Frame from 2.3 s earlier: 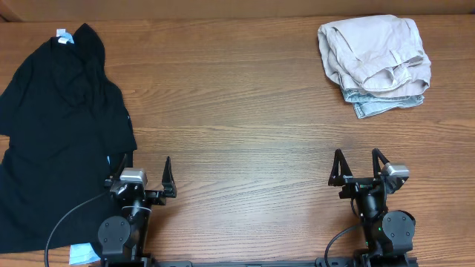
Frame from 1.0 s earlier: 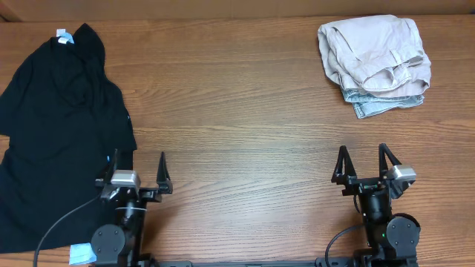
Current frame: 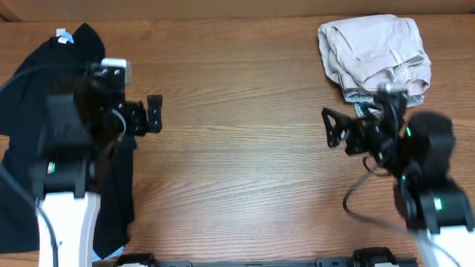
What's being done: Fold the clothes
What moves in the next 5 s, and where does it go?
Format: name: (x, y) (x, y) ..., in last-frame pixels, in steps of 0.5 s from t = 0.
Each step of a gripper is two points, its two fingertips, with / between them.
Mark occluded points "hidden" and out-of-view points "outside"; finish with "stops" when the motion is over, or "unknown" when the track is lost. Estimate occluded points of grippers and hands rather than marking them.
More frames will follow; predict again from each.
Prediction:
black t-shirt: (61, 145) (61, 145) (61, 145) (61, 145) (61, 145) (61, 145) (61, 145) (67, 144) (82, 143) (90, 141) (92, 139)
light blue shirt: (63, 141) (63, 141) (63, 141) (63, 141) (63, 141) (63, 141) (63, 141) (73, 137) (98, 128) (108, 125) (108, 125)
robot's left gripper: (116, 94)/(160, 97) (134, 107)/(171, 106) (121, 115)/(155, 114) (119, 132)/(140, 130) (120, 123)/(133, 121) (121, 117)/(129, 116) (125, 127)/(132, 126) (120, 114)/(120, 114) (101, 79)/(101, 79) (115, 96)/(130, 94) (127, 122)/(142, 117)
robot's right gripper: (325, 114)/(364, 107) (296, 115)/(324, 112) (292, 119)/(314, 118) stops

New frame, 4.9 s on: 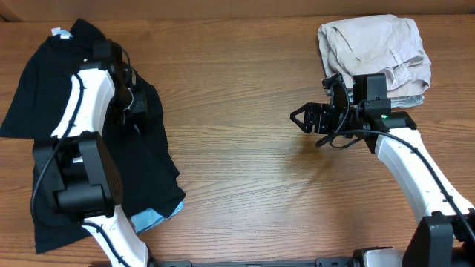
black t-shirt: (92, 139) (92, 139) (92, 139) (92, 139) (92, 139) (92, 138) (101, 126) (162, 100) (238, 93) (245, 98) (245, 97)
robot's left gripper: (129, 119)/(143, 115) (121, 123)/(139, 117) (128, 129)/(128, 129) (127, 77)/(127, 77) (100, 84)/(123, 79) (118, 109)/(119, 109) (103, 81)/(104, 81) (180, 29)/(180, 29) (237, 20)/(237, 20) (201, 64)/(238, 71) (140, 86)/(176, 80)
robot's right gripper: (294, 120)/(314, 120) (294, 121)/(314, 121) (294, 121)/(314, 121) (298, 119)/(316, 120) (299, 119)/(318, 121) (299, 119)/(318, 121) (300, 119)/(319, 121) (310, 113)/(328, 116) (368, 97)/(390, 102) (363, 100)/(385, 107) (360, 101)/(380, 108)

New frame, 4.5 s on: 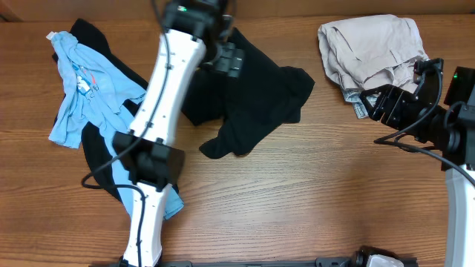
light blue shirt: (108, 125) (108, 125) (110, 126) (103, 123) (80, 124) (76, 123) (75, 122) (74, 121) (74, 121) (67, 120) (60, 119)
long black garment: (119, 119) (119, 119) (121, 119) (113, 111) (92, 110) (88, 110) (87, 111) (86, 111) (86, 111) (82, 114) (78, 116)
robot's left gripper: (196, 65)/(233, 71) (140, 89)/(176, 82) (128, 128)/(160, 117) (111, 116)/(144, 113) (64, 121)/(99, 116) (70, 133)/(105, 123) (81, 82)/(123, 71) (109, 137)/(148, 123) (115, 153)/(147, 137) (124, 163)/(154, 149) (90, 187)/(117, 164)

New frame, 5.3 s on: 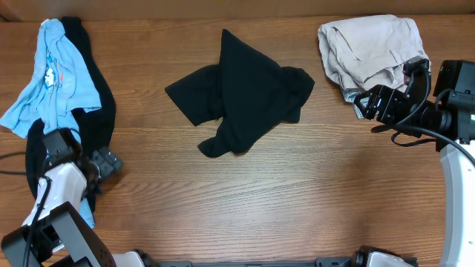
black t-shirt: (245, 97) (245, 97) (245, 97) (242, 91) (239, 85) (235, 85) (232, 86) stops
robot's left gripper: (87, 188)/(114, 164) (146, 121)/(181, 118) (203, 128)/(227, 140) (217, 151)/(217, 151) (211, 70)/(211, 70) (209, 36)/(209, 36) (207, 22)/(208, 22) (201, 19)/(201, 19) (200, 23)/(200, 23) stops
robot's right gripper: (357, 105)/(383, 114) (358, 103)/(384, 112) (358, 103)/(384, 112) (358, 103)/(384, 112) (350, 106)/(376, 113) (301, 110)/(326, 110) (252, 123)/(274, 124) (241, 127)/(267, 129) (237, 130)/(259, 140) (229, 130)/(233, 133) (236, 132)/(249, 138)

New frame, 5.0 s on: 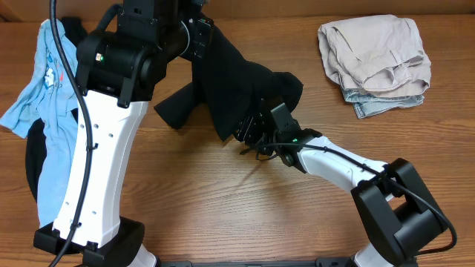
black t-shirt: (230, 87) (229, 87) (226, 86) (200, 87) (210, 95) (214, 111) (215, 122) (228, 133) stops
robot's left gripper: (198, 22)/(198, 22) (197, 22)/(198, 22) (188, 22)/(188, 22) (108, 24)/(108, 24) (107, 29)/(108, 29) (78, 47)/(116, 44) (76, 45)/(120, 43) (144, 69)/(178, 74) (161, 92)/(195, 97) (150, 139)/(189, 140) (168, 152)/(196, 151)
robot's right gripper: (236, 132)/(249, 138) (223, 120)/(235, 127) (241, 125)/(241, 125) (288, 110)/(288, 110) (313, 103)/(313, 103) (289, 115)/(289, 115) (226, 140)/(235, 138) (262, 138)/(285, 139) (288, 132)/(312, 137) (296, 128)/(321, 133) (295, 127)/(321, 132)

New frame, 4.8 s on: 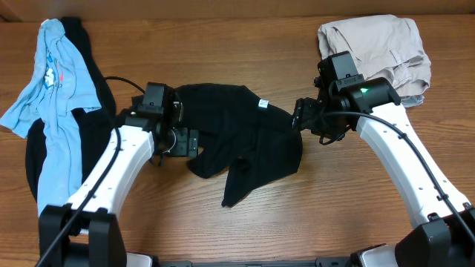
black t-shirt: (228, 133) (228, 133) (228, 133) (228, 133) (228, 133) (226, 131) (210, 115) (202, 107) (198, 106) stops
robot's left gripper: (159, 149)/(194, 149) (175, 159)/(202, 159) (178, 160)/(200, 161) (183, 167)/(201, 169) (196, 169)/(197, 169) (193, 137)/(193, 137) (154, 18)/(154, 18) (146, 6)/(146, 6) (132, 6)/(133, 6) (115, 15)/(115, 15) (127, 28)/(127, 28)
robot's right gripper: (296, 127)/(321, 132) (295, 126)/(321, 131) (294, 124)/(321, 129) (294, 123)/(321, 128) (294, 124)/(321, 129) (285, 131)/(312, 134) (253, 141)/(279, 139) (240, 158)/(264, 159) (246, 154)/(265, 159) (274, 123)/(291, 130) (249, 150)/(266, 155)

